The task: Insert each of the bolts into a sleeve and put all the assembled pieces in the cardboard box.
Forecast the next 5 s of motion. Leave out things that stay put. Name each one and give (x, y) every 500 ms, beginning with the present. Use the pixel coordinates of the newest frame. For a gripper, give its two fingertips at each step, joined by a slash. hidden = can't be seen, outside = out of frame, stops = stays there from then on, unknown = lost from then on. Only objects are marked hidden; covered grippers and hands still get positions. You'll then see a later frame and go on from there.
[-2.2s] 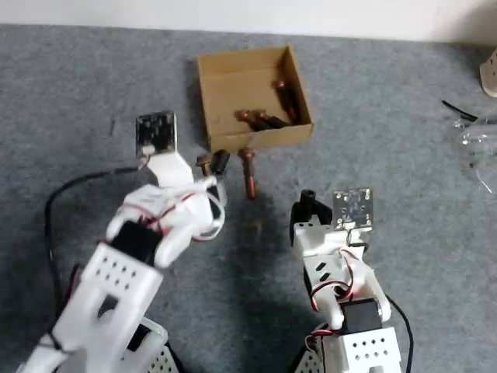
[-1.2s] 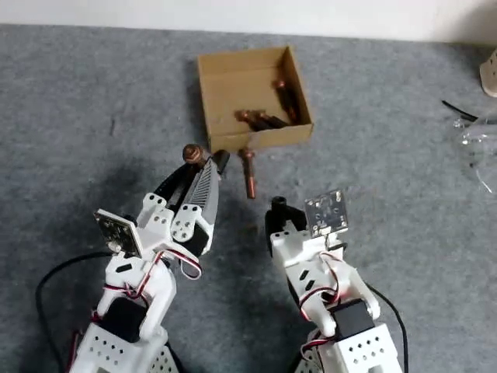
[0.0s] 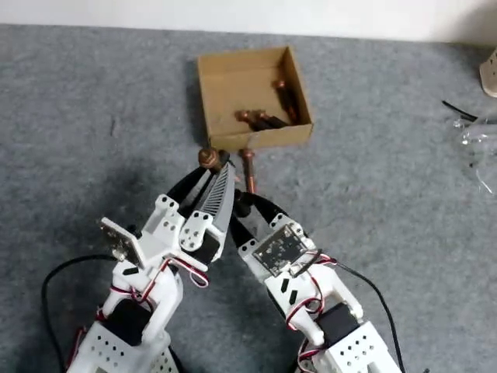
copper bolt: (220, 167) (221, 170) (226, 175) (231, 181) (232, 184) (239, 194) (252, 195) (255, 199) (256, 199) (260, 196) (271, 192)
black sleeve: (241, 204) (242, 204) (244, 203) (247, 202) (247, 202) (251, 200) (254, 199) (255, 200) (255, 199) (260, 197) (271, 194)
left gripper: (215, 164)/(229, 162) (217, 167)/(230, 166) (222, 172)/(234, 171) (226, 177)/(239, 177) (227, 179)/(241, 180) (233, 188)/(250, 190) (240, 190)/(282, 209) (230, 183)/(275, 202) (201, 169)/(238, 174) (190, 163)/(194, 165) (170, 158)/(174, 160)
right gripper: (232, 206)/(248, 195) (233, 206)/(249, 195) (236, 205)/(251, 194) (239, 203)/(253, 192) (240, 203)/(254, 193) (243, 201)/(257, 191) (245, 200)/(260, 189) (245, 200)/(261, 190) (246, 200)/(262, 189) (250, 197)/(267, 187) (261, 193)/(278, 183)

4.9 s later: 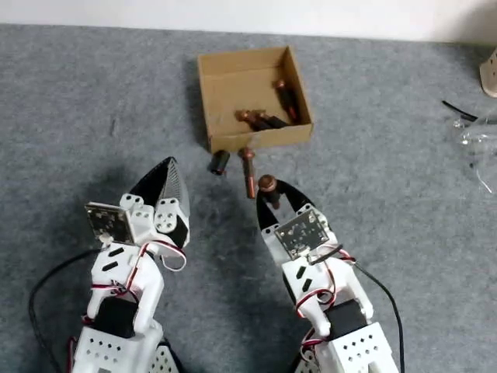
copper bolt: (271, 192) (272, 193) (274, 195) (274, 172) (272, 135) (270, 102) (273, 101) (280, 98) (279, 103) (278, 108) (278, 111)
right gripper: (261, 193)/(278, 183) (263, 194)/(280, 185) (264, 196)/(281, 187) (265, 175)/(281, 167) (265, 140)/(281, 133) (264, 109)/(278, 104) (267, 107)/(282, 101) (274, 104)/(288, 99) (273, 108)/(287, 103) (272, 113)/(286, 106) (266, 116)/(287, 108)

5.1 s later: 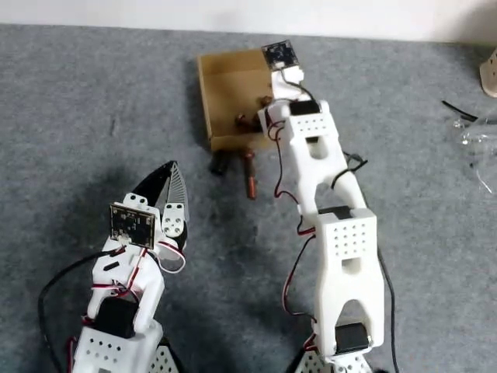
right gripper: (264, 117)/(287, 108) (246, 124)/(269, 117) (229, 132)/(252, 125) (211, 140)/(234, 134) (210, 147)/(231, 143) (208, 154)/(229, 153) (207, 161)/(227, 162) (216, 159)/(233, 161) (228, 152)/(243, 153) (238, 143)/(254, 143) (263, 148)/(280, 148)

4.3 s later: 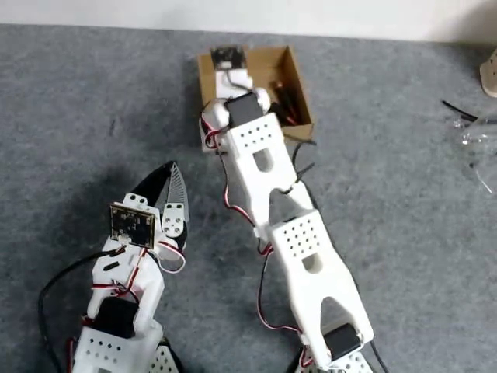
black sleeve: hidden hidden hidden (312, 157) (328, 187) (328, 198) (323, 204) (321, 206) stops
left gripper: (171, 162)/(175, 163) (171, 162)/(175, 163) (171, 162)/(175, 163) (172, 162)/(175, 163) (172, 162)/(175, 163) (190, 166)/(196, 167) (213, 171)/(221, 172) (228, 173)/(241, 175) (238, 174)/(257, 175) (239, 170)/(262, 169) (239, 172)/(259, 171)
right gripper: (228, 141)/(243, 141) (253, 146)/(270, 146) (278, 151)/(296, 150) (301, 161)/(321, 160) (317, 189)/(338, 189) (317, 200)/(338, 199) (312, 205)/(333, 205) (311, 207)/(331, 207) stops

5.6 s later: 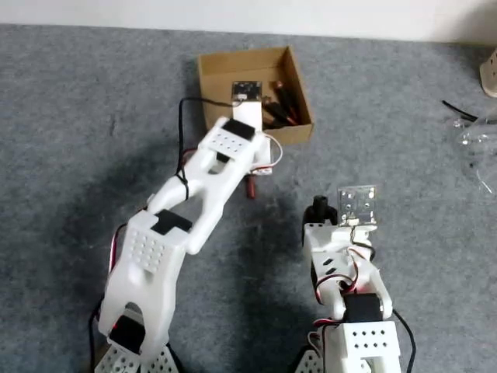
copper bolt: (248, 173) (245, 181) (272, 189) (247, 190) (223, 192) (208, 186) (207, 170) (205, 156) (206, 151) (216, 158) (232, 170)
black sleeve: (320, 207) (320, 207) (320, 207) (320, 207) (320, 207) (315, 208) (304, 210) (293, 202) (282, 190) (269, 197) (260, 203)
left gripper: (241, 169)/(259, 169) (241, 177)/(252, 179) (268, 182)/(280, 186) (242, 187)/(255, 190) (216, 191)/(229, 195) (200, 188)/(214, 191) (200, 173)/(214, 174) (200, 159)/(214, 159) (203, 154)/(217, 154) (212, 161)/(227, 160) (227, 171)/(241, 171)
right gripper: (310, 209)/(329, 208) (310, 209)/(329, 208) (310, 209)/(329, 208) (310, 209)/(329, 208) (310, 209)/(329, 208) (305, 210)/(325, 209) (295, 211)/(314, 209) (284, 203)/(303, 199) (273, 191)/(291, 185) (261, 197)/(278, 191) (251, 203)/(267, 195)

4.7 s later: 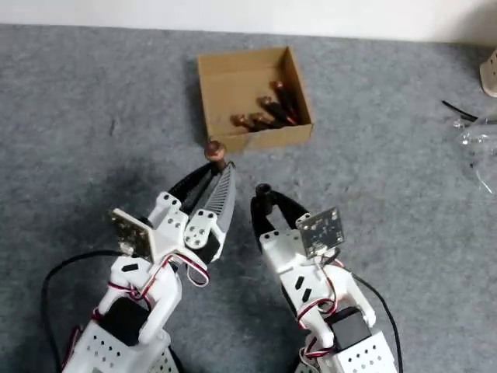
copper bolt: (220, 161) (240, 176) (238, 173) (241, 177) (240, 178) (240, 180) (242, 185) (245, 192) (258, 202) (272, 198) (275, 197)
black sleeve: (264, 199) (257, 205) (254, 208) (255, 208) (254, 209) (253, 210) (252, 209) (252, 209) (258, 206) (273, 201) (275, 200)
left gripper: (216, 163)/(231, 162) (234, 176)/(248, 177) (232, 172)/(248, 172) (235, 176)/(249, 177) (235, 177)/(249, 178) (234, 180)/(248, 180) (237, 185)/(251, 186) (240, 192)/(255, 193) (240, 190)/(281, 207) (231, 183)/(269, 194) (206, 171)/(228, 179)
right gripper: (256, 200)/(273, 193) (248, 204)/(264, 196) (245, 207)/(260, 198) (246, 206)/(261, 198) (245, 207)/(260, 199) (244, 209)/(260, 200) (244, 209)/(260, 200) (244, 209)/(261, 200) (249, 207)/(267, 198) (262, 200)/(280, 193) (265, 199)/(284, 191)

